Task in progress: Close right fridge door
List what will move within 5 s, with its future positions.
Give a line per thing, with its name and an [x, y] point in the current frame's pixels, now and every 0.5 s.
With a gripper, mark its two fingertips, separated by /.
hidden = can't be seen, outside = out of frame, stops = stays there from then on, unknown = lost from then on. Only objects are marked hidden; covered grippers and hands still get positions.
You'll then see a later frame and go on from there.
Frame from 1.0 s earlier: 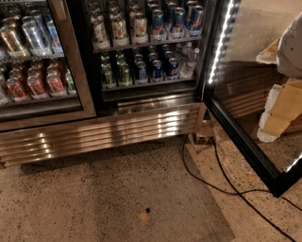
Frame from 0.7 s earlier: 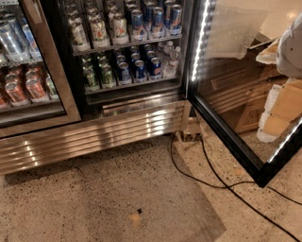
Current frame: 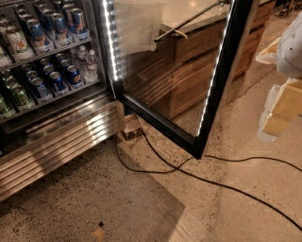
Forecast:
glass fridge door with metal frame: [178, 65] [169, 70] [136, 72] [134, 78] stops
robot gripper: [266, 139]/[258, 58] [266, 139]/[259, 59] [266, 139]/[259, 59] [266, 139]/[259, 59] [264, 139]/[257, 59] [258, 137]/[252, 65] [245, 136]/[240, 76] [233, 135]/[231, 82] [222, 130]/[223, 79] [217, 127]/[220, 79] [223, 130]/[227, 84]

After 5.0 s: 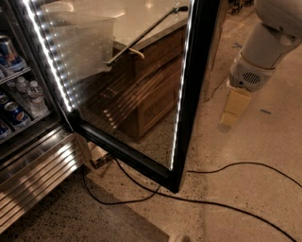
glass fridge door with metal frame: [134, 80] [134, 80] [135, 85] [154, 92] [205, 102] [143, 96] [149, 90] [201, 74] [216, 81] [211, 82] [206, 83]
robot gripper: [223, 130]/[227, 84] [216, 123]/[222, 75] [212, 117]/[218, 69] [211, 117]/[218, 69] [209, 118]/[217, 69] [209, 117]/[216, 68] [214, 118]/[221, 69] [209, 117]/[216, 68] [211, 118]/[218, 69] [213, 112]/[218, 80] [214, 107]/[217, 91]

